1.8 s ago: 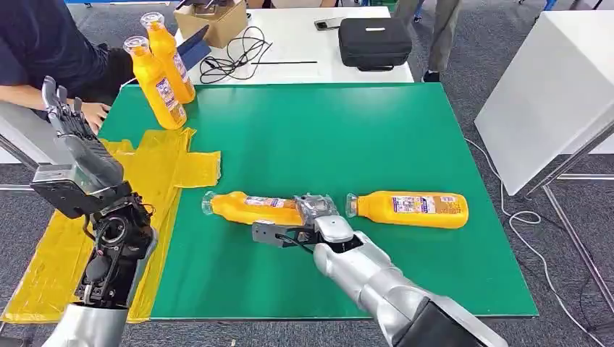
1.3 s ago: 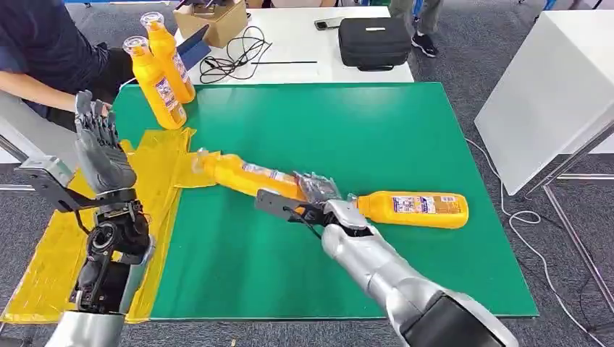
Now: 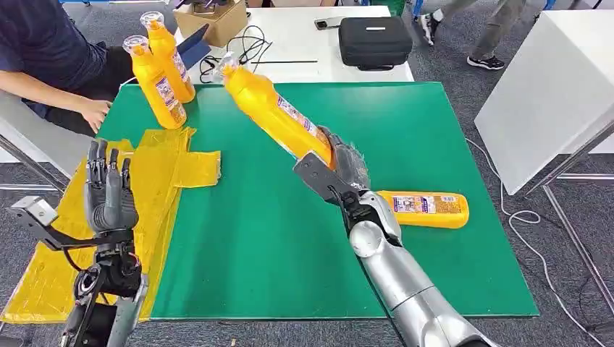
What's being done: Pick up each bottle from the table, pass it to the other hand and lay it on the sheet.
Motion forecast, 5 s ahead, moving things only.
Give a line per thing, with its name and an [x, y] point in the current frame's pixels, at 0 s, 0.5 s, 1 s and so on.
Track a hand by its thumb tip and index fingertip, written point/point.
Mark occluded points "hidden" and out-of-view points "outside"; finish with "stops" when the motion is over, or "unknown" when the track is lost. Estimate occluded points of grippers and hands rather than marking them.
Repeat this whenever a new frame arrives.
orange detergent bottle: [280, 117] [203, 120] [180, 146] [156, 167] [142, 184] [136, 190] [133, 192] [84, 183] [90, 190] [112, 212] [128, 232]
dark smartphone: [329, 23] [329, 23] [329, 23] [329, 23] [329, 23] [323, 16] [307, 10] [293, 4] [285, 2] stops
left robot hand: [112, 167]/[127, 159] [161, 153]/[178, 142] [166, 157]/[183, 146] [160, 160]/[177, 144] [147, 173]/[168, 156] [140, 178]/[155, 167] [138, 178]/[150, 169] [103, 169]/[104, 160] [116, 195]/[106, 159] [134, 225]/[128, 179] [155, 246]/[152, 202]
right robot hand: [305, 165]/[319, 128] [248, 171]/[258, 125] [228, 193]/[236, 146] [219, 211]/[219, 157] [210, 228]/[203, 172] [206, 235]/[198, 177] [204, 244]/[195, 184] [280, 201]/[282, 138] [354, 189]/[362, 135] [394, 202]/[403, 151] [404, 223]/[412, 168]
human hand on the right: outside outside outside [321, 10]/[332, 15] [327, 17]/[337, 26] [322, 10]/[333, 18] [310, 3]/[317, 8] [291, 4]/[287, 10] [286, 4]/[279, 9] stops

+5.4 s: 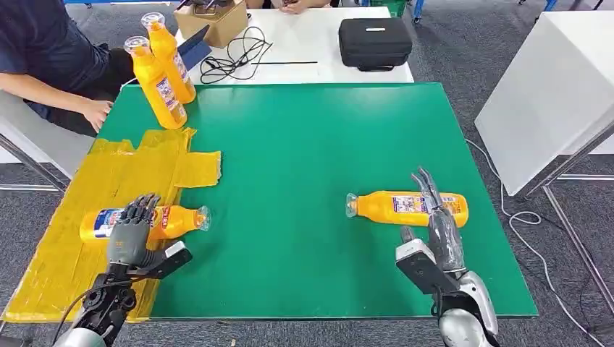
orange detergent bottle: [142, 222] [144, 221] [145, 220] [145, 220] [145, 220] [117, 224] [81, 229] [59, 218] [90, 146] [122, 73] [123, 70]
orange detergent bottle: [409, 208] [409, 208] [409, 208] [409, 208] [409, 208] [408, 207] [407, 206] [407, 206] [413, 208] [418, 210] [373, 153]
left robot hand: [163, 249]/[158, 197] [128, 232]/[114, 174] [49, 211]/[26, 176] [8, 225]/[0, 205] [4, 229]/[0, 208] [7, 223]/[0, 202] [12, 218]/[0, 196] [15, 213]/[0, 192] [13, 212]/[0, 192] [11, 211]/[0, 192] [30, 180]/[32, 163]
right robot hand: [406, 228]/[413, 174] [394, 230]/[406, 173] [370, 241]/[390, 178] [381, 242]/[391, 181] [420, 227]/[430, 174] [427, 221]/[435, 173] [424, 217]/[429, 173] [424, 216]/[426, 174] [430, 222]/[433, 184] [437, 228]/[440, 194] [390, 188]/[401, 146]
human hand on the left: [112, 104]/[103, 126] [113, 103]/[104, 125] [113, 103]/[105, 125] [112, 103]/[103, 125] [92, 104]/[92, 119] [81, 128]/[69, 148] [74, 158]/[43, 186] [74, 175]/[33, 207] [101, 137]/[85, 160] [128, 99]/[137, 112] [122, 91]/[130, 106]

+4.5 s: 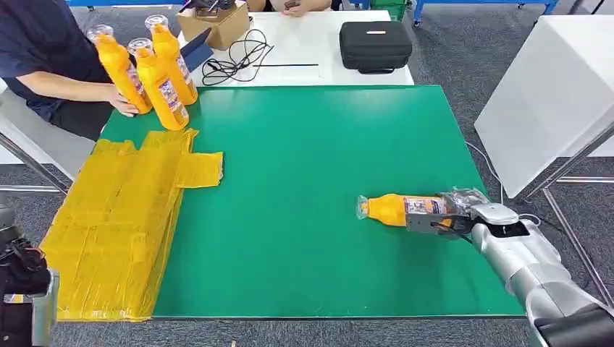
orange detergent bottle: [418, 210] [373, 153] [327, 96] [284, 54] [248, 77] [213, 99] [184, 118] [165, 132] [159, 137] [154, 141] [150, 144]
left robot hand: [11, 211]/[0, 192] [30, 180]/[32, 163] [48, 149]/[63, 134] [72, 124]/[97, 111] [122, 119]/[140, 107] [172, 114]/[182, 104] [183, 120]/[184, 93] [179, 126]/[175, 87] [171, 128]/[169, 94] [166, 130]/[167, 104] [162, 132]/[166, 114]
right robot hand: [437, 228]/[440, 194] [390, 188]/[401, 146] [342, 147]/[362, 98] [298, 118]/[325, 63] [275, 133]/[293, 83] [251, 148]/[261, 102] [233, 160]/[238, 111] [221, 171]/[222, 117] [215, 179]/[213, 122] [210, 184]/[207, 127] [205, 188]/[200, 131]
human hand on the left: [128, 99]/[137, 112] [122, 91]/[130, 106] [116, 83]/[123, 100] [111, 79]/[116, 97] [111, 91]/[110, 110] [111, 102]/[105, 123] [109, 103]/[101, 125] [107, 103]/[100, 125] [108, 102]/[100, 124] stops

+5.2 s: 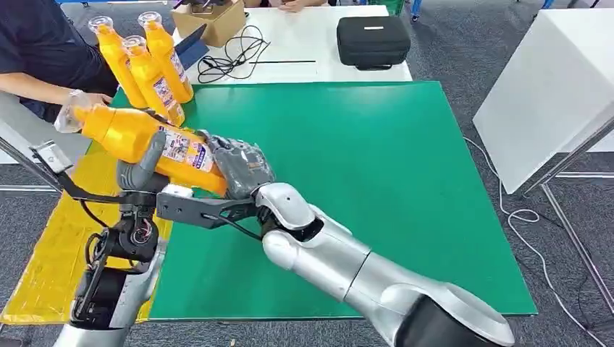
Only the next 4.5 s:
orange detergent bottle: [149, 146] [124, 160] [99, 174] [129, 197] [143, 202] [158, 205] [171, 208] [172, 208] [167, 212] [163, 216]
left robot hand: [160, 133]/[165, 118] [143, 166]/[145, 133] [127, 199]/[126, 149] [156, 216]/[160, 177] [169, 221]/[175, 183] [172, 226]/[174, 186] [173, 226]/[171, 186] [169, 207]/[159, 173] [77, 221]/[105, 168] [4, 233]/[61, 164]
right robot hand: [203, 190]/[198, 132] [257, 169]/[251, 121] [310, 149]/[305, 109] [338, 176]/[327, 130] [342, 179]/[332, 133] [344, 182]/[333, 136] [347, 186]/[335, 140] [350, 198]/[340, 150] [361, 215]/[344, 153] [369, 229]/[348, 156]
human hand on the left: [112, 100]/[104, 120] [113, 99]/[104, 120] [114, 99]/[105, 121] [113, 99]/[105, 121] [114, 99]/[105, 121] [115, 100]/[106, 122] [116, 101]/[107, 123] [118, 103]/[107, 126] [103, 108]/[101, 126] [90, 112]/[96, 126]

